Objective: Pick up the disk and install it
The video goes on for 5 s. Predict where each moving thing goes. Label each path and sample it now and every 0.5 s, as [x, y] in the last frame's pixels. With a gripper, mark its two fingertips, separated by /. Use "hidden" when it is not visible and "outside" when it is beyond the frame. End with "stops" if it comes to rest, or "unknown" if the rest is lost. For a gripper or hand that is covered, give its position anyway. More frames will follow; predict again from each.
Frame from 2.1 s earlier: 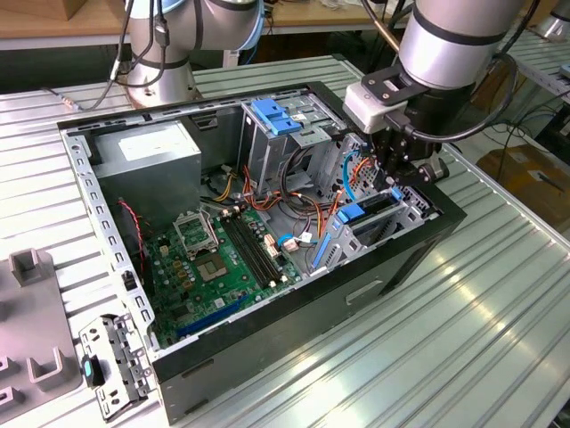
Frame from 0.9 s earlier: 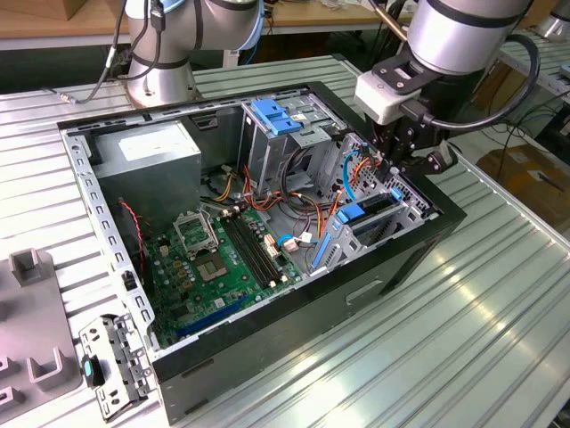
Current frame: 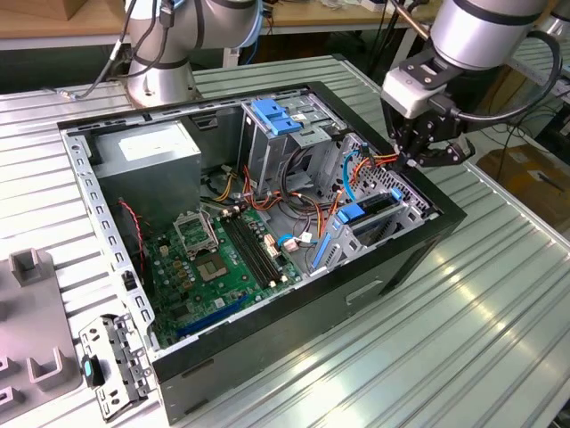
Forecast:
gripper: [402, 166]/[403, 166] [410, 165]/[411, 166] [414, 160]/[415, 160] [415, 158]/[416, 159] [414, 156]/[415, 156] [417, 154]/[418, 154] [418, 150]/[419, 151] stops

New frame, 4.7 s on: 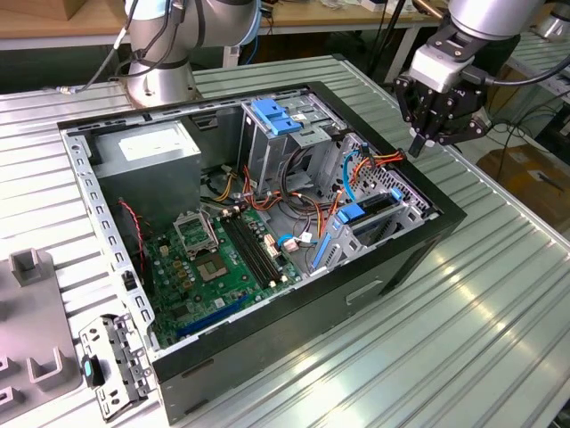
gripper: [418, 148]/[419, 148] [417, 147]/[418, 148] [411, 142]/[426, 150] [408, 137]/[432, 150] [402, 137]/[428, 148] [400, 138]/[425, 147] [394, 141]/[419, 148] [390, 144]/[414, 149] [396, 145]/[414, 148] stops

